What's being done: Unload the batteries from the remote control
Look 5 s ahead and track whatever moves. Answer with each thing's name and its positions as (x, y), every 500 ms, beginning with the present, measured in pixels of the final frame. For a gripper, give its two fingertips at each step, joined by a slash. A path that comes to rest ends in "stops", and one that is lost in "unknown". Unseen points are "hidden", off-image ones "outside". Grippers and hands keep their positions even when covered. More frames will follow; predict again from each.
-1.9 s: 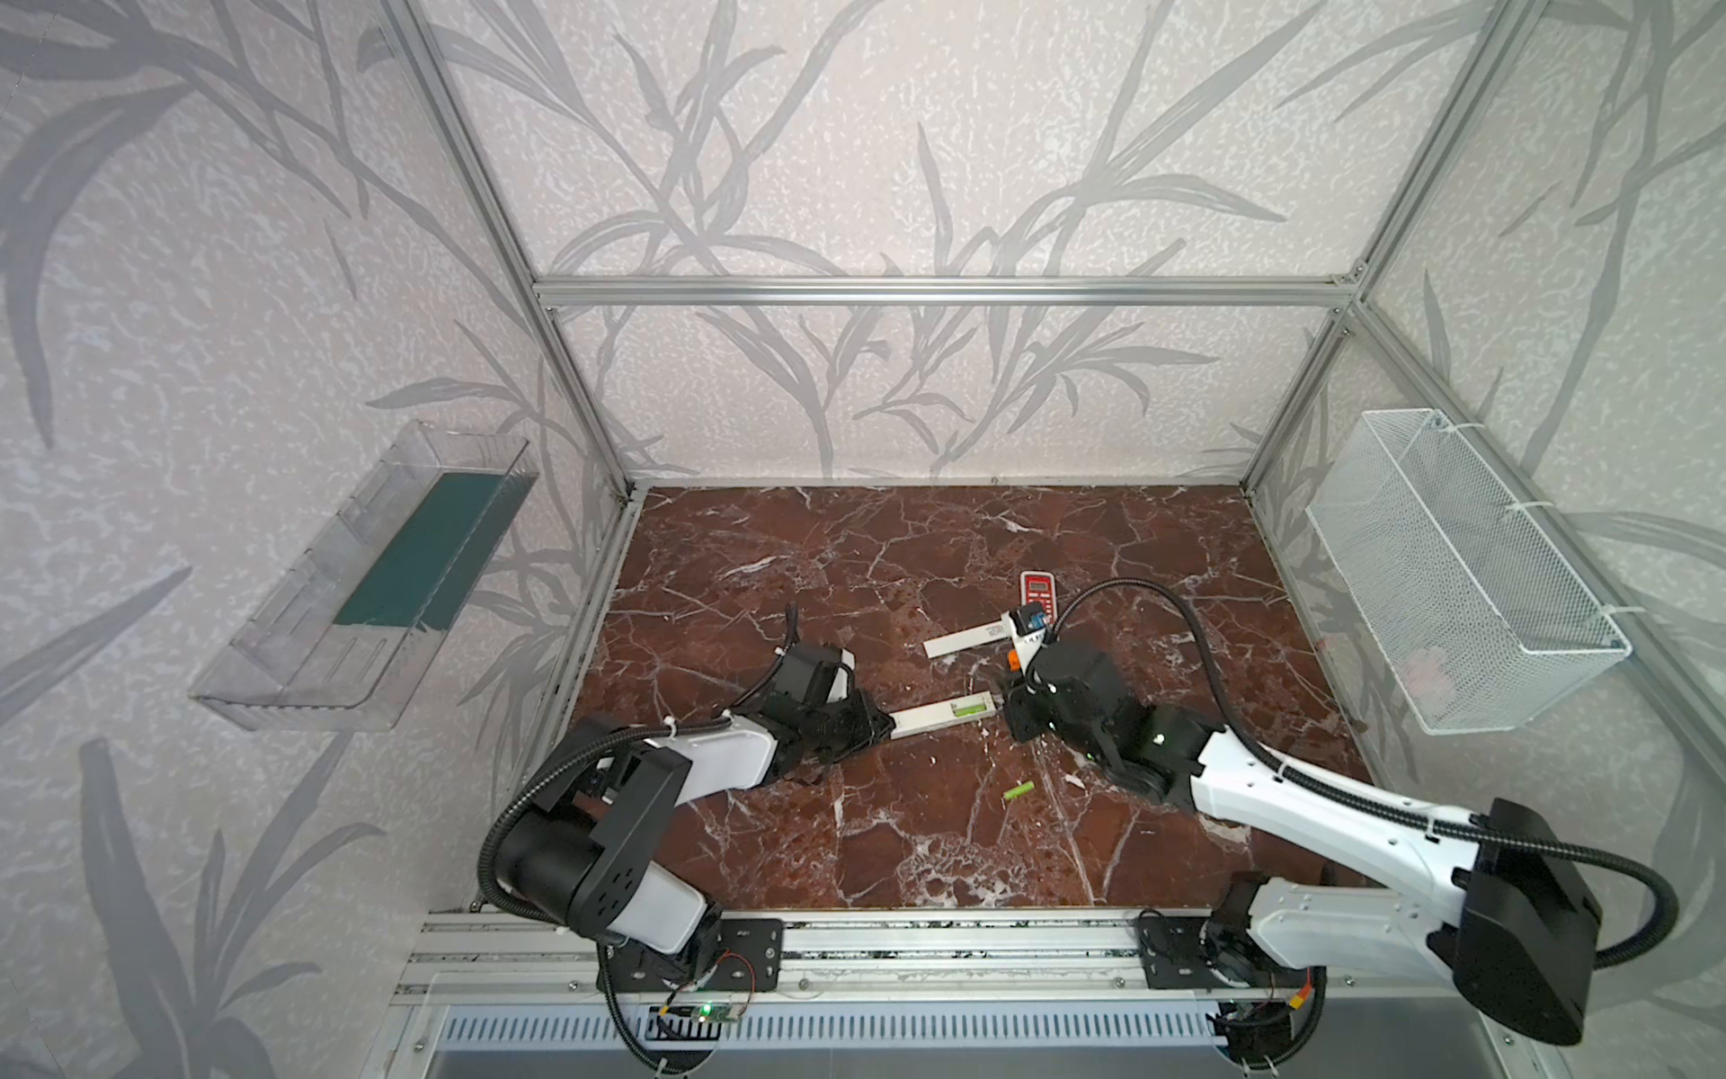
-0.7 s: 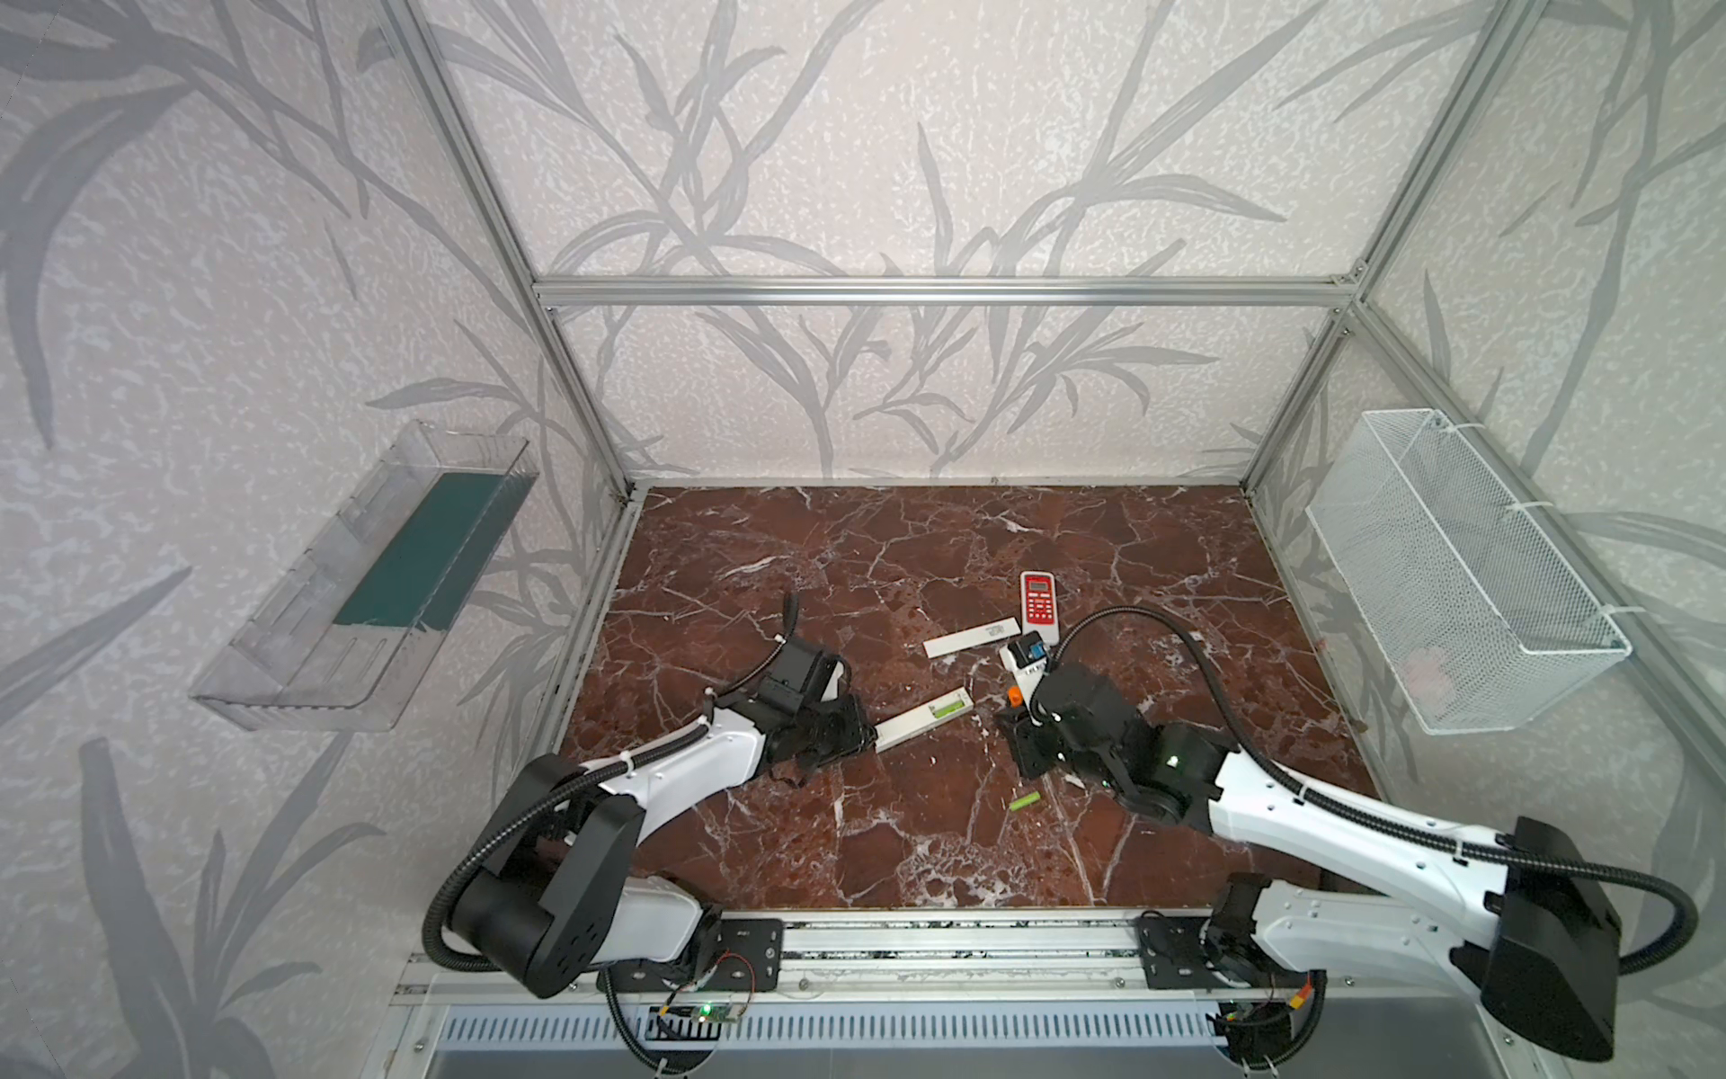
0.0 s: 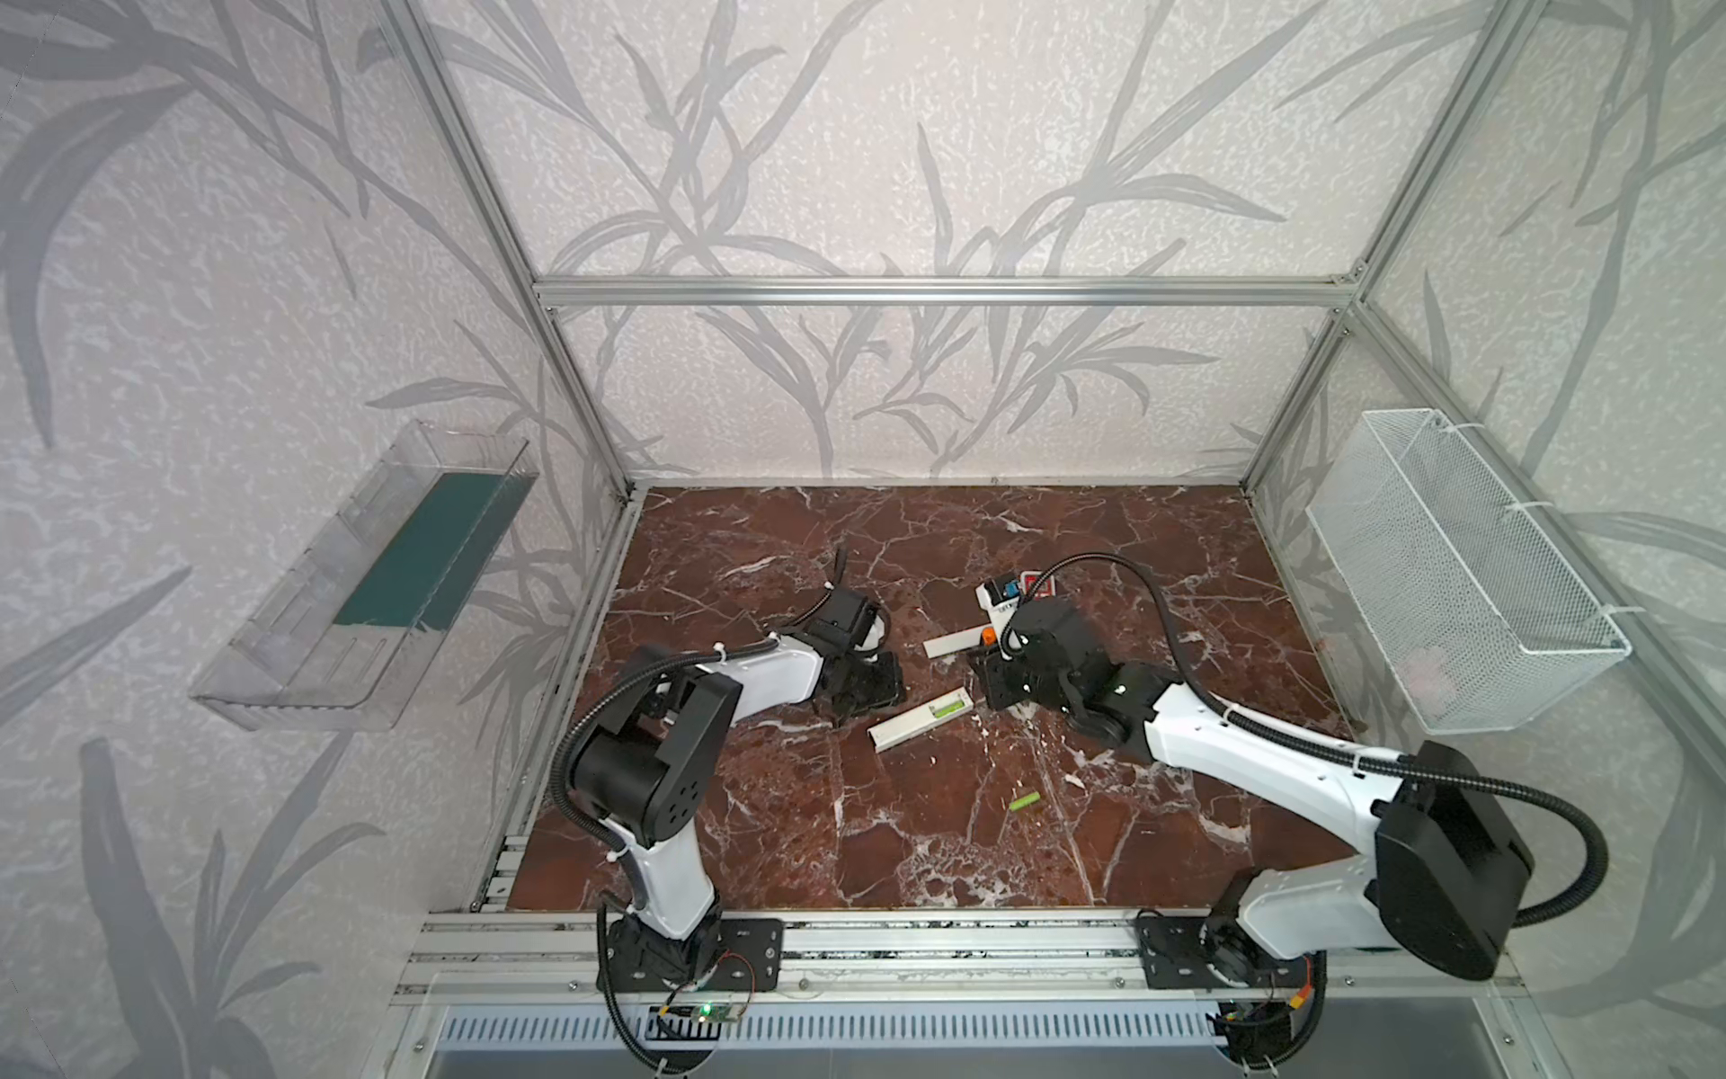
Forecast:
orange and black screwdriver: (990, 661) (985, 658) (971, 660) (947, 670) (934, 675) stops
robot's left gripper: (904, 697)/(912, 694) (938, 700)/(945, 698) (939, 693)/(949, 691) (878, 704)/(892, 700) (864, 717)/(880, 711) stops
robot's right gripper: (970, 655)/(985, 649) (969, 649)/(984, 643) (957, 654)/(973, 648) (929, 655)/(944, 647) (912, 670)/(926, 661) stops

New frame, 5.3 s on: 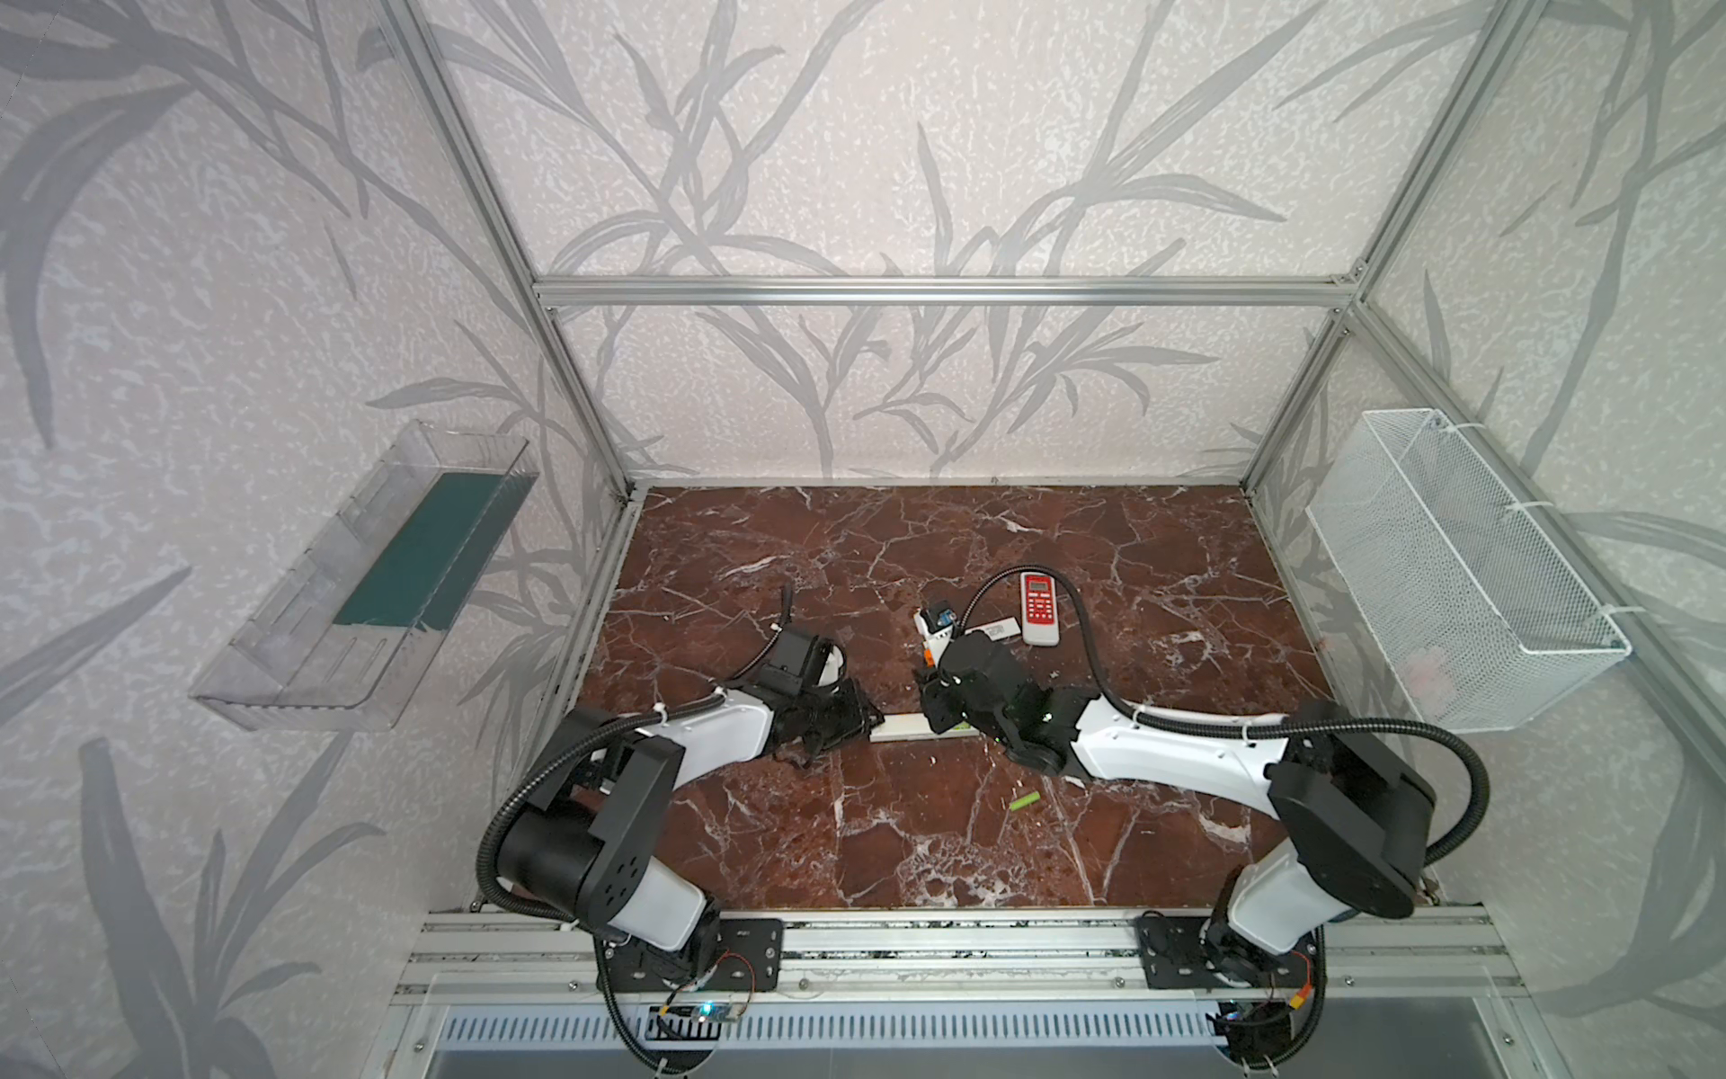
robot's left gripper: (876, 724)/(888, 718) (877, 724)/(888, 718) (877, 724)/(888, 719) (877, 724)/(888, 718) (877, 724)/(888, 718) (878, 726)/(889, 721) (879, 727)/(889, 721) (881, 727)/(891, 721) (882, 734)/(893, 728) (861, 750)/(875, 744) (879, 764)/(891, 761)
robot's right gripper: (914, 674)/(929, 665) (915, 673)/(930, 665) (910, 670)/(926, 662) (907, 675)/(923, 666) (917, 668)/(933, 662) (884, 691)/(898, 680) (871, 697)/(884, 684) (873, 694)/(885, 681) (886, 672)/(900, 659) (933, 663)/(947, 654) (938, 674)/(952, 666)

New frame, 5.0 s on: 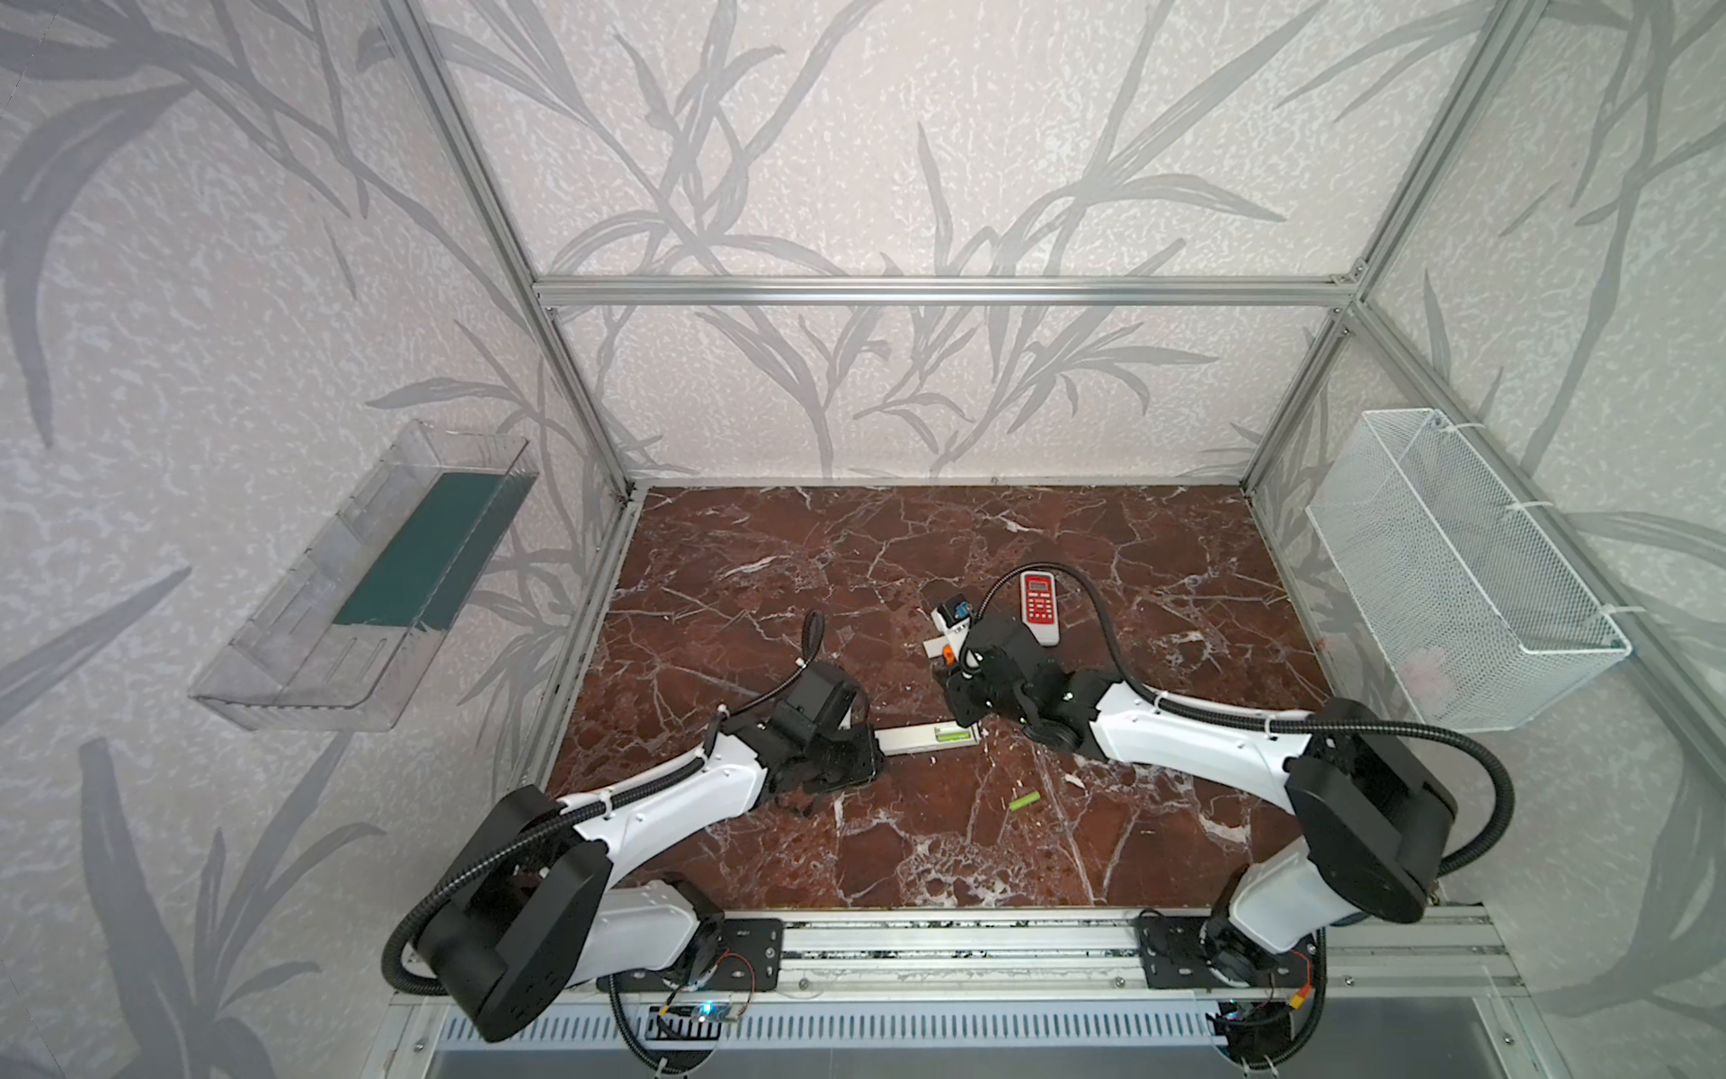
green battery: (952, 736) (949, 733) (936, 724) (920, 718) stops
orange and black screwdriver: (955, 680) (972, 684) (974, 673) (957, 663) (930, 660) (921, 659) (914, 658) (915, 659) (918, 661) (922, 663) (933, 659)
robot's left gripper: (879, 764)/(891, 761) (889, 700)/(894, 698) (905, 773)/(911, 772) (907, 759)/(924, 752) (913, 774)/(930, 766) (919, 771)/(934, 764) (918, 769)/(932, 763) (897, 739)/(910, 730) stops
robot's right gripper: (938, 674)/(952, 666) (955, 692)/(970, 686) (967, 665)/(982, 661) (946, 653)/(961, 648) (910, 632)/(925, 625) (901, 638)/(916, 632) (897, 641)/(912, 634) (898, 642)/(913, 636) (897, 646)/(912, 640) stops

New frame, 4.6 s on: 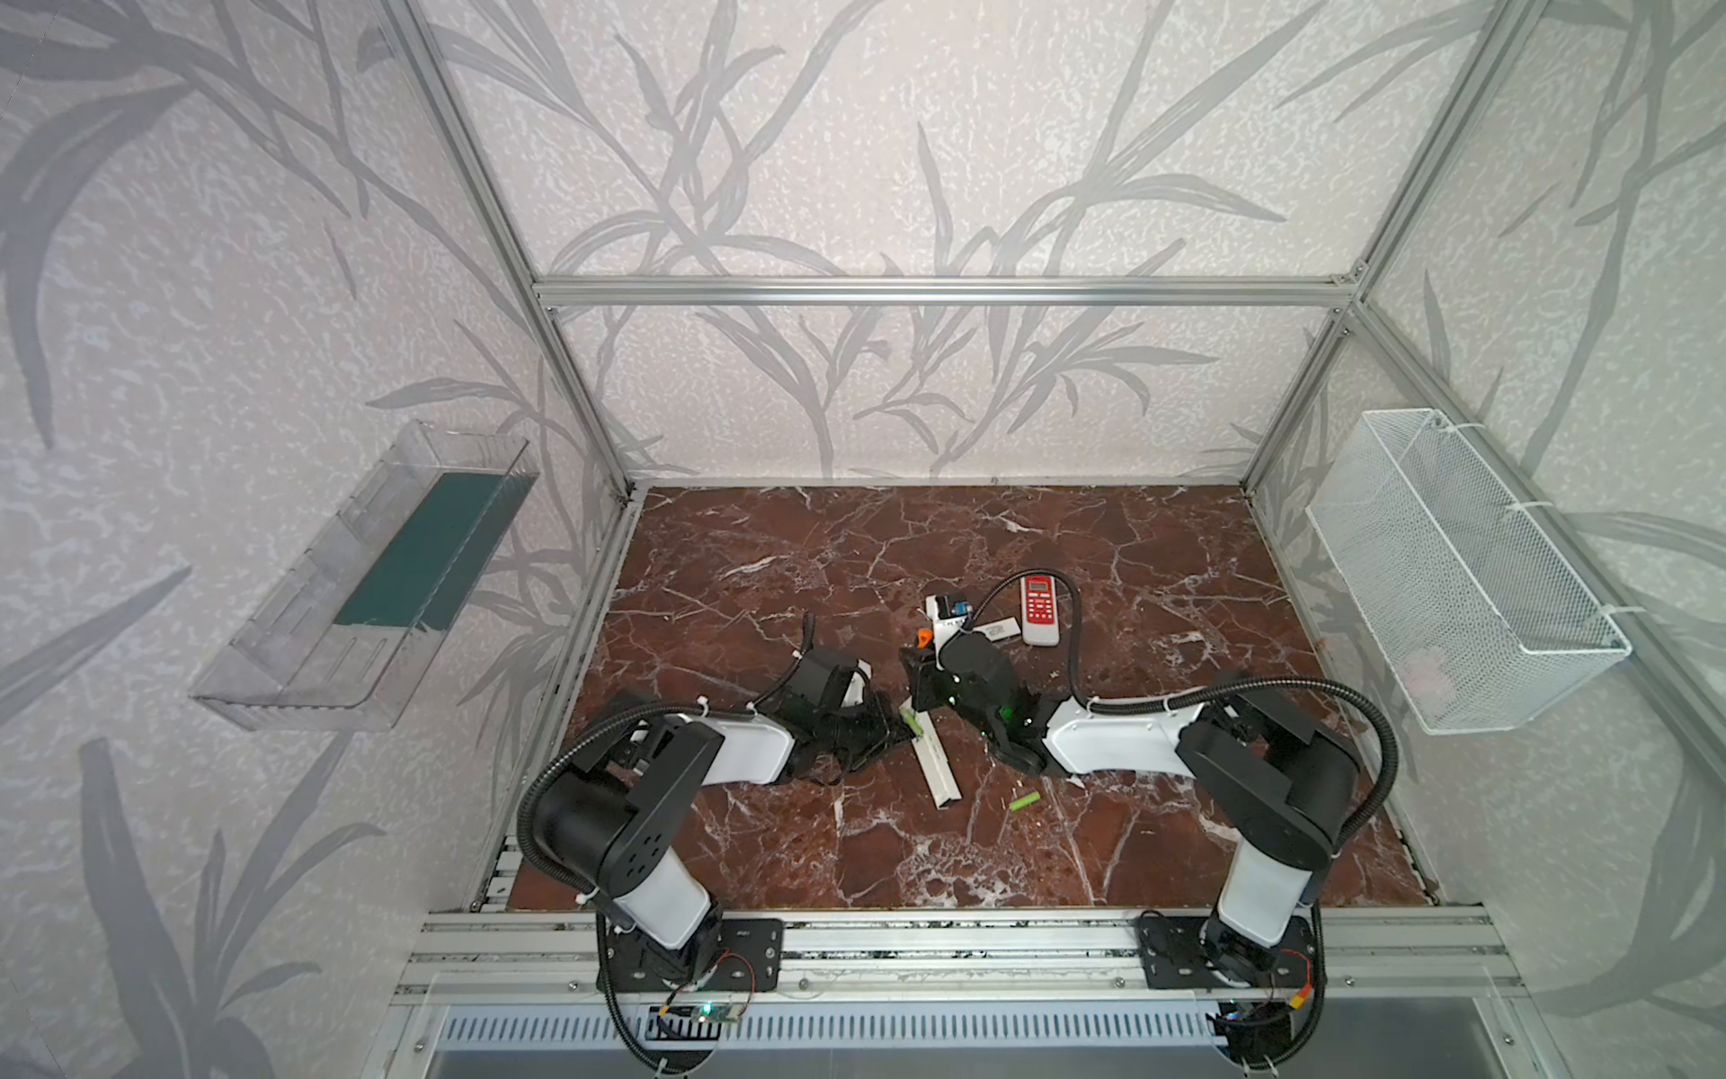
long white remote control: (933, 753) (936, 753) (947, 750) (947, 750) (947, 750) (948, 751) (949, 753) (820, 672) (814, 667) (812, 658) hidden
orange and black screwdriver: (922, 664) (936, 658) (952, 655) (976, 635) (1032, 629) (1088, 652) (1096, 666) (1086, 690) (1080, 702) (1076, 707) hidden
robot's left gripper: (916, 733)/(916, 733) (910, 734)/(915, 730) (907, 732)/(914, 728) (901, 730)/(916, 724) (927, 760)/(956, 762) (947, 776)/(970, 783) (940, 767)/(956, 773) (874, 704)/(889, 708) (788, 683)/(803, 688) (797, 680)/(824, 692) (834, 683)/(860, 700)
robot's right gripper: (901, 652)/(915, 649) (917, 646)/(931, 643) (935, 645)/(950, 641) (933, 624)/(948, 620) (1018, 611)/(1033, 610) (1066, 637)/(1082, 637) (1077, 654)/(1093, 655) (1071, 677)/(1087, 678) (1065, 680)/(1084, 683) (1061, 671)/(1089, 675) (1059, 665)/(1086, 668)

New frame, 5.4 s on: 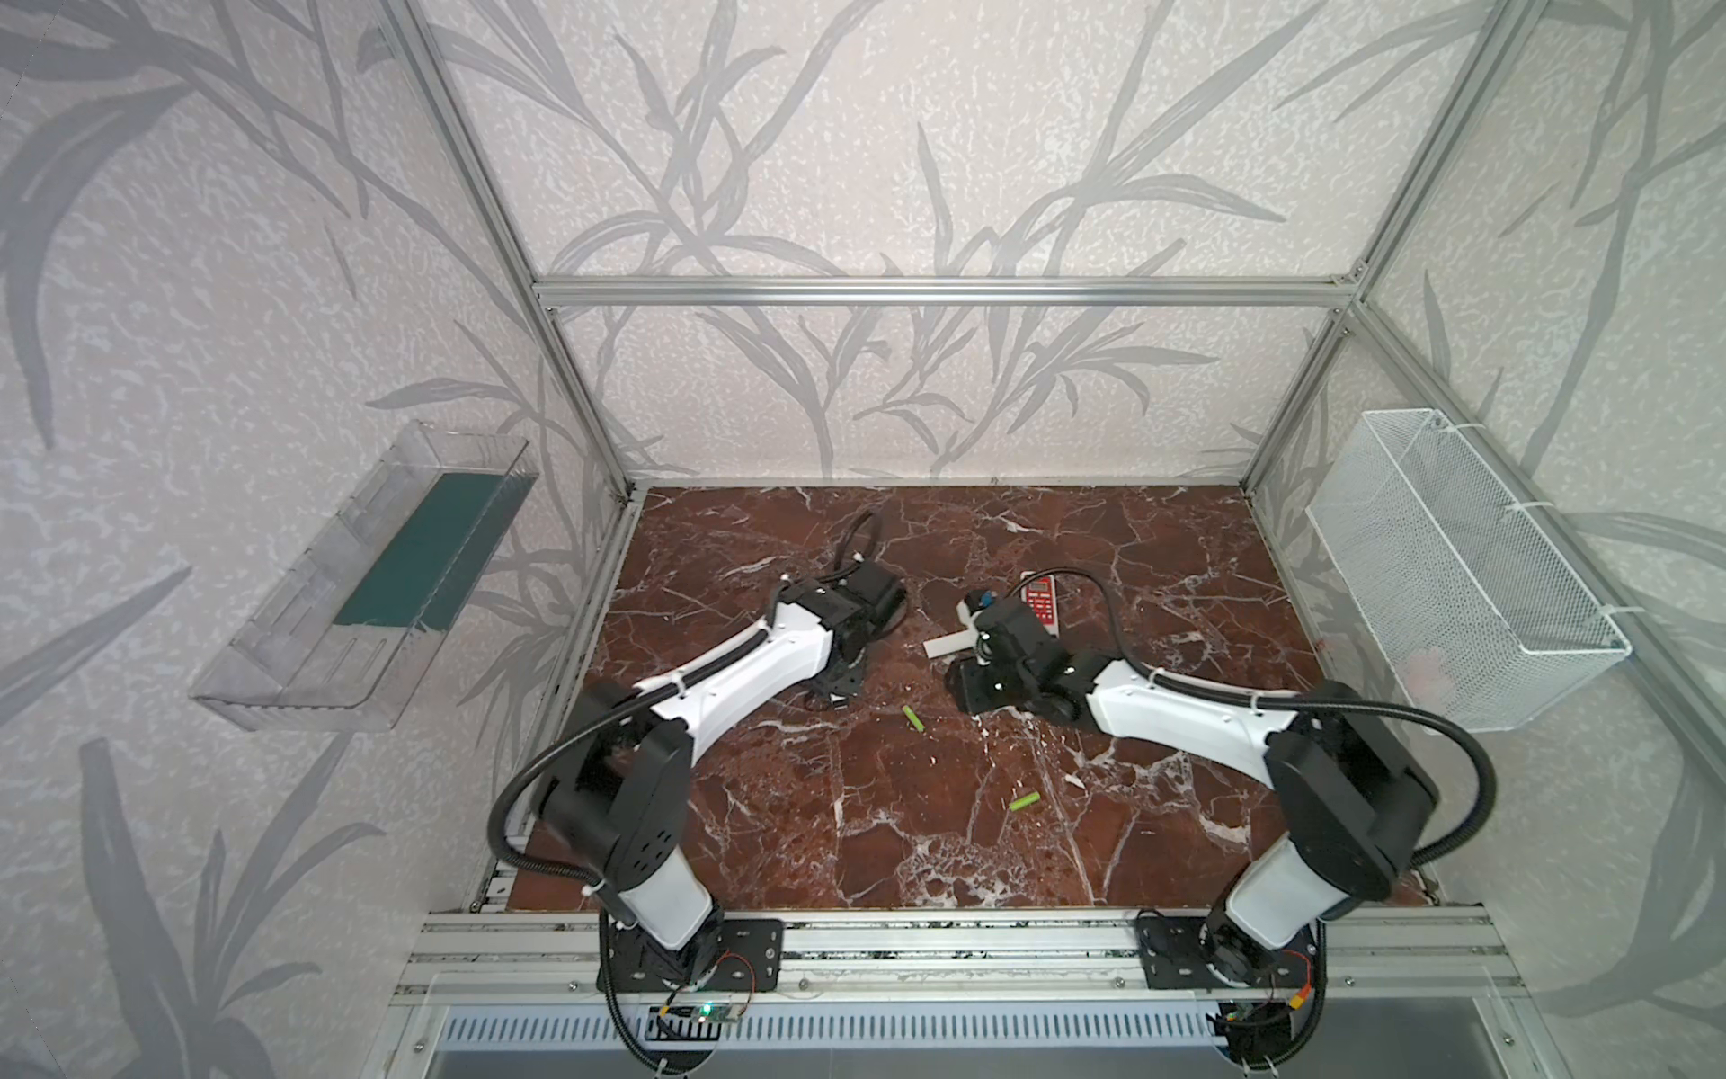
robot's left gripper: (805, 669)/(839, 675) (739, 728)/(772, 717) (747, 723)/(778, 711) (756, 723)/(785, 712) (765, 725)/(792, 713) (769, 726)/(794, 716) (779, 719)/(803, 709) (782, 713)/(805, 703) (786, 715)/(809, 705) (867, 675)/(892, 677) (907, 651)/(939, 666)
robot's right gripper: (944, 682)/(974, 674) (826, 697)/(861, 682) (832, 692)/(854, 682) (842, 689)/(855, 688) (846, 685)/(872, 685) (856, 684)/(869, 684) (859, 679)/(869, 684) (868, 675)/(885, 682) (895, 670)/(920, 674) (991, 597)/(1032, 596) (1020, 612)/(1060, 611)

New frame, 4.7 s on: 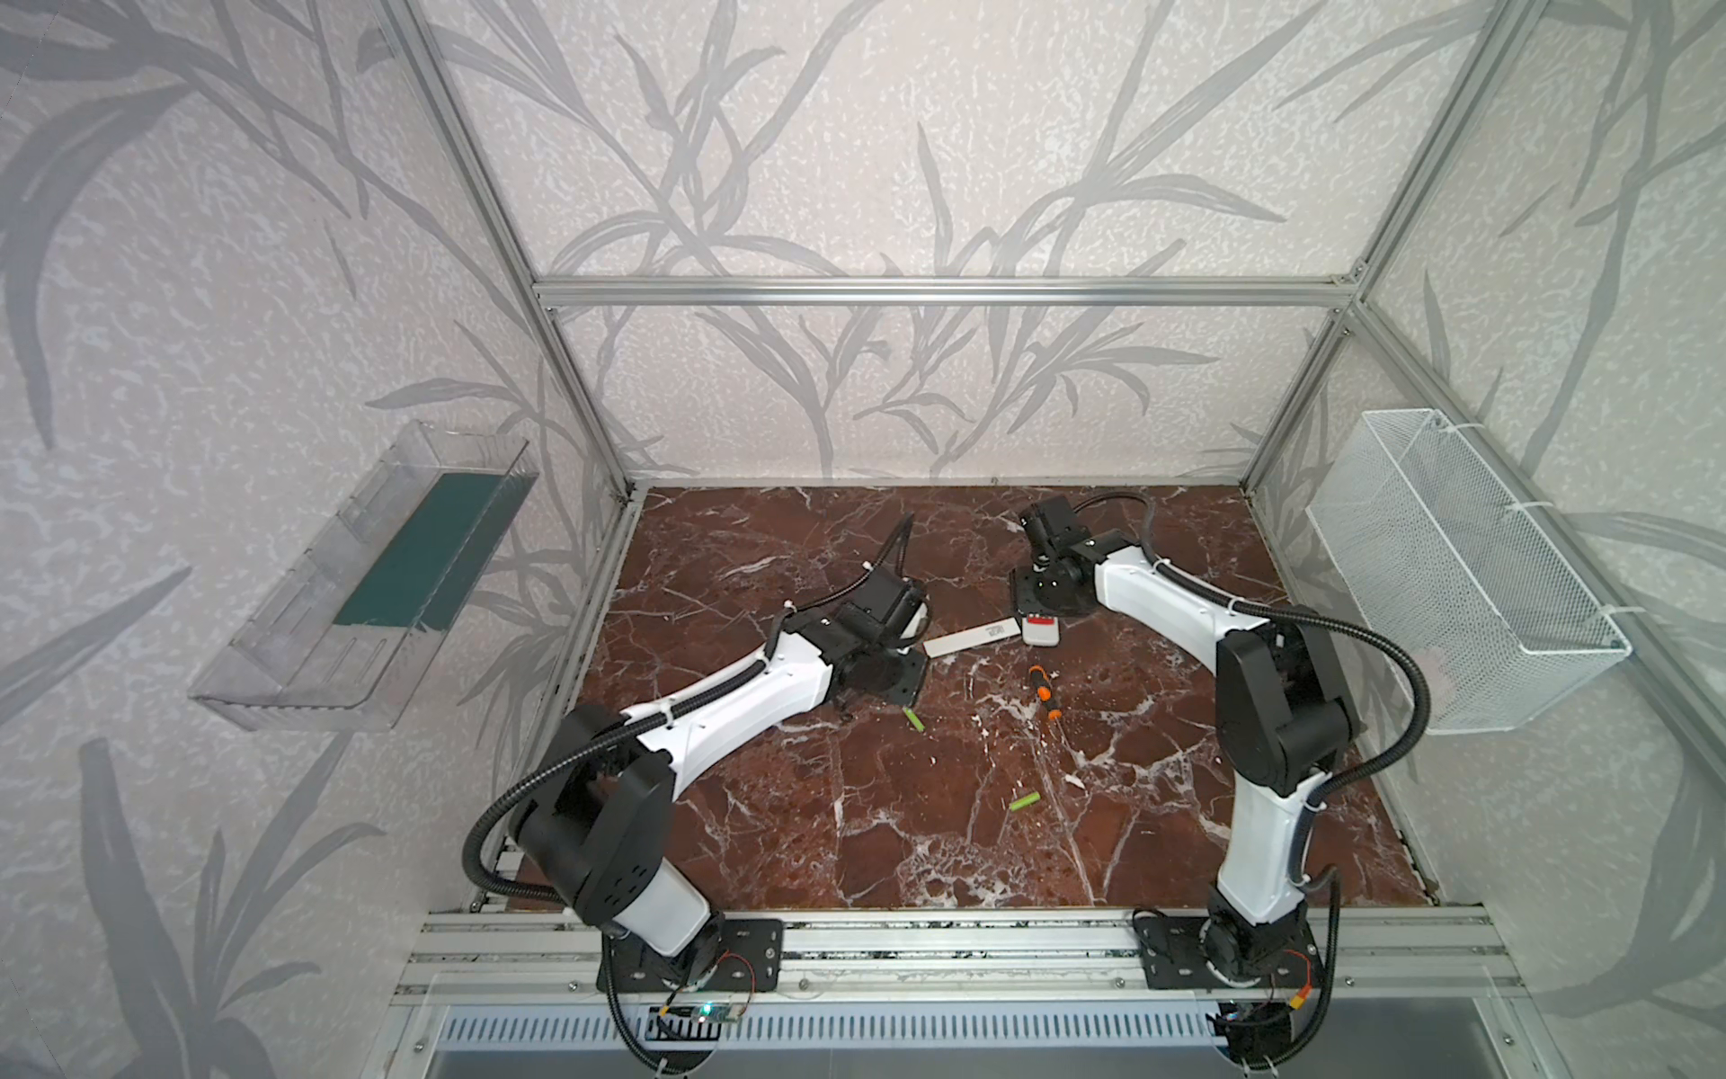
red and white remote control: (1038, 607) (1038, 607) (1041, 608) (1043, 609) (1044, 610) (1019, 602) (971, 598) (950, 603) (930, 604) (908, 605) (898, 607)
robot's left gripper: (898, 666)/(927, 677) (910, 642)/(942, 658) (910, 641)/(942, 656) (906, 643)/(939, 658) (875, 629)/(929, 650) (890, 602)/(945, 615) (923, 605)/(955, 604) (948, 611)/(964, 608) (951, 607)/(957, 605) (905, 604)/(911, 600) (898, 608)/(903, 603)
robot's right gripper: (1015, 601)/(1056, 600) (1027, 610)/(1065, 610) (1024, 610)/(1061, 610) (1028, 618)/(1062, 618) (1043, 630)/(1075, 628) (1002, 622)/(1034, 615) (959, 623)/(988, 612) (940, 636)/(967, 623) (943, 641)/(973, 622) (915, 678)/(947, 640) (897, 666)/(918, 636)

